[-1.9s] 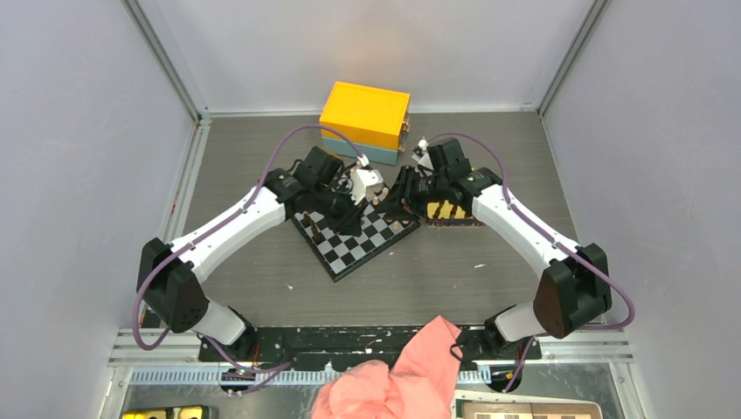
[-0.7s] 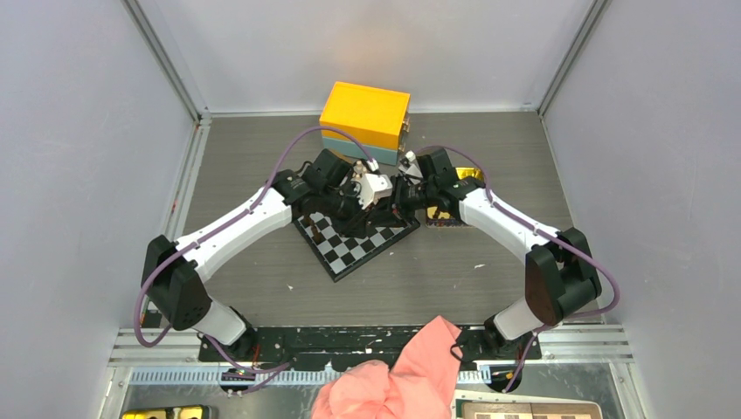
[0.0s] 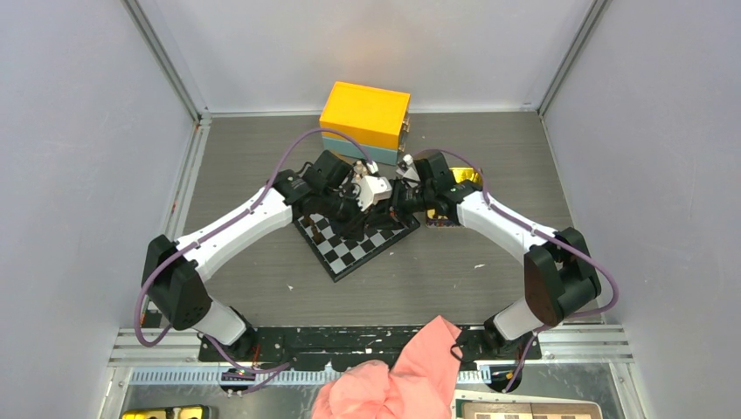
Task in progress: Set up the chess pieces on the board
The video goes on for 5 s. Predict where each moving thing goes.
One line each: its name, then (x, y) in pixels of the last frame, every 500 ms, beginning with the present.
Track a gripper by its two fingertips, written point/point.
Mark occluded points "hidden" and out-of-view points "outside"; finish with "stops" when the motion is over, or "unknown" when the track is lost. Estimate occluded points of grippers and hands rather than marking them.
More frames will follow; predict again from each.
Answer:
dark chess pawn: hidden hidden hidden hidden hidden hidden (354, 227) (356, 236) (358, 245) hidden hidden
robot's left gripper: (362, 234)/(364, 238) (360, 235)/(362, 239) (358, 235)/(360, 239) (357, 234)/(359, 238) (358, 225)/(365, 235) (352, 218)/(363, 232) (331, 221)/(344, 237) (302, 214)/(321, 225) (288, 223)/(309, 229) (284, 224)/(305, 228) (281, 223)/(302, 227)
robot's right gripper: (363, 224)/(366, 227) (360, 225)/(363, 228) (358, 225)/(360, 228) (357, 225)/(358, 227) (355, 227)/(356, 229) (353, 226)/(354, 227) (352, 221)/(353, 222) (353, 231)/(355, 231) (359, 237)/(361, 236) (344, 237)/(346, 235) (337, 243)/(339, 241)

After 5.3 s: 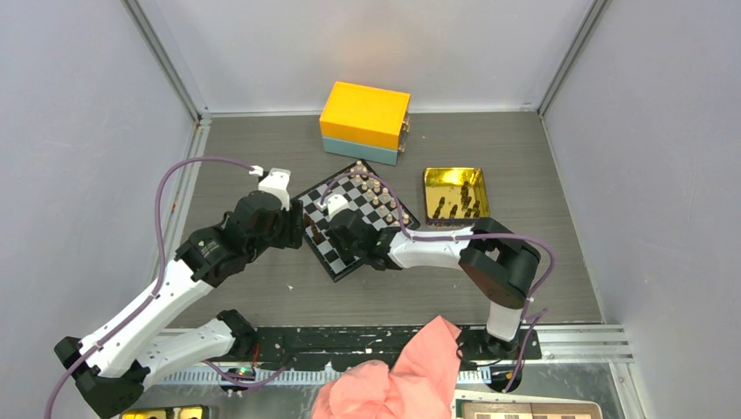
robot's left gripper: (282, 223)/(304, 227) (284, 222)/(306, 227) (285, 211)/(310, 216) (291, 207)/(325, 211) (282, 203)/(318, 205) (279, 202)/(314, 203) (280, 202)/(315, 202) (280, 202)/(315, 202) (281, 202)/(315, 202) (278, 200)/(312, 200) (260, 195)/(296, 192)
robot's right gripper: (336, 244)/(338, 242) (340, 249)/(347, 244) (353, 208)/(362, 205) (434, 173)/(443, 174) (437, 186)/(446, 188) (436, 190)/(444, 192) (438, 195)/(447, 197) (440, 199)/(447, 201) (443, 199)/(446, 200) (445, 193)/(447, 194) (405, 179)/(408, 179)

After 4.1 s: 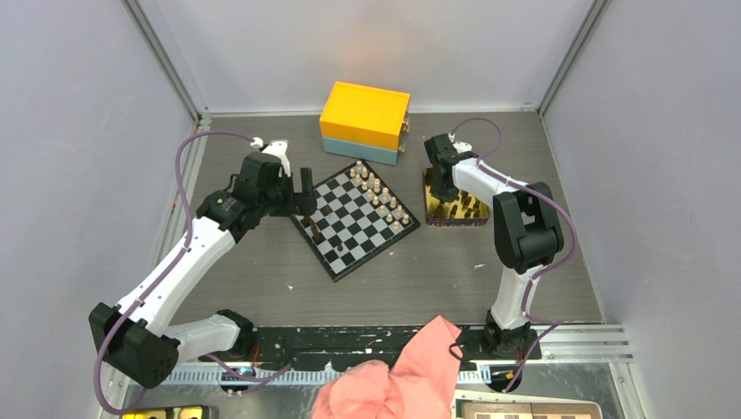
dark brown chess piece: (439, 207) hidden hidden hidden hidden hidden hidden hidden hidden hidden (335, 241)
robot's left gripper: (280, 202)/(315, 202) (275, 199)/(309, 198) (255, 196)/(291, 191) (242, 204)/(279, 199) (240, 206)/(277, 200) (237, 206)/(275, 200) (237, 207)/(274, 200) (237, 209)/(274, 202) (238, 209)/(275, 201) (246, 205)/(283, 198) (254, 202)/(289, 194)
robot's right gripper: (443, 199)/(446, 200) (443, 184)/(445, 184) (390, 183)/(393, 182) (354, 209)/(356, 208) (339, 226)/(341, 224) (334, 233)/(336, 232) (333, 236)/(336, 234) (333, 240)/(339, 237) (331, 240)/(342, 234) (385, 182)/(398, 181) (452, 197)/(464, 200)

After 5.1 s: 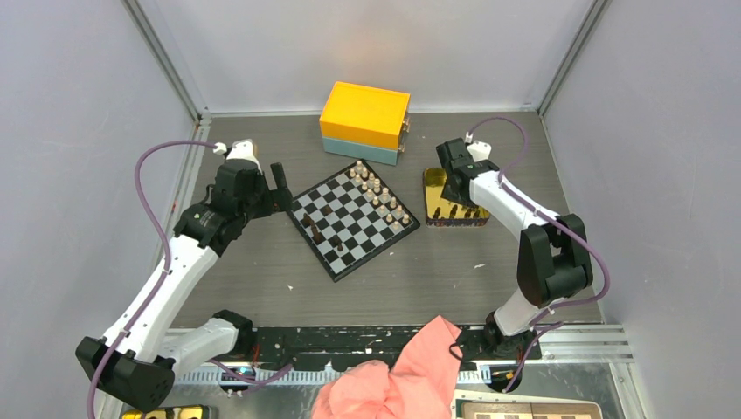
dark brown chess piece: (453, 212) (453, 212) (453, 212) (453, 212) (453, 206) (446, 189) hidden hidden hidden hidden hidden
robot's left gripper: (254, 202)/(289, 194) (254, 202)/(289, 194) (253, 202)/(289, 195) (252, 202)/(288, 195) (249, 202)/(285, 194) (241, 203)/(278, 195) (228, 211)/(266, 201) (222, 217)/(260, 206) stops
robot's right gripper: (454, 198)/(466, 202) (449, 201)/(460, 206) (450, 203)/(460, 207) (454, 204)/(457, 205) (455, 203)/(458, 204) (439, 178)/(442, 179) (373, 184)/(376, 184) (332, 214)/(335, 213) (323, 235)/(326, 234) (321, 242)/(324, 240) (321, 244)/(324, 243)

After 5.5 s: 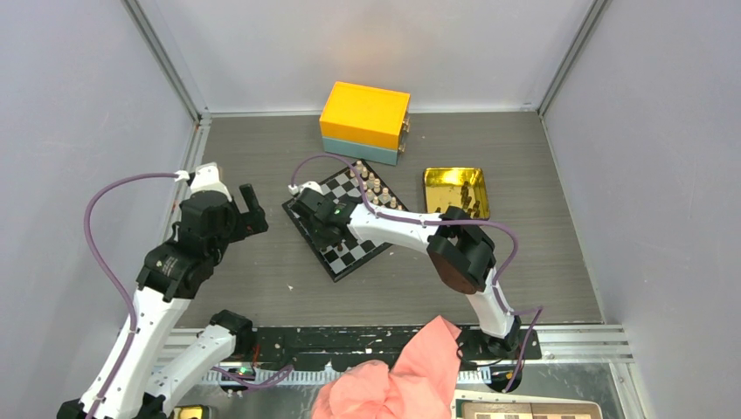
robot's right gripper: (320, 242)/(323, 240) (321, 246)/(330, 241) (321, 225)/(331, 219) (413, 181)/(425, 181) (458, 173)/(470, 176) (462, 181)/(473, 185) (463, 181)/(473, 185) (463, 182)/(469, 185) (465, 182)/(468, 184) (468, 173)/(471, 174) (449, 170)/(453, 171)

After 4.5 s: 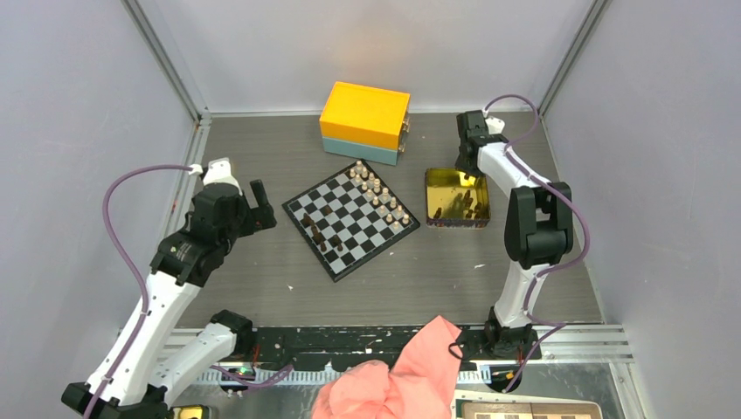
dark brown chess piece: (467, 176) hidden hidden hidden (338, 212) (340, 218) stops
robot's left gripper: (233, 217)/(270, 208) (232, 217)/(269, 208) (227, 225)/(264, 215) (229, 228)/(266, 220) (233, 229)/(270, 222) (236, 229)/(273, 221) (242, 225)/(279, 218) (283, 206)/(313, 203) (308, 195)/(333, 198) (324, 199)/(343, 205) (336, 211)/(350, 217)
robot's right gripper: (468, 172)/(471, 174) (443, 168)/(446, 168) (365, 159)/(369, 158) (339, 197)/(342, 195) (338, 213)/(341, 211) (336, 218)/(343, 216) (335, 211)/(344, 207) (381, 158)/(391, 158) (420, 162)/(430, 163) (429, 162)/(438, 164) (434, 166)/(443, 168)

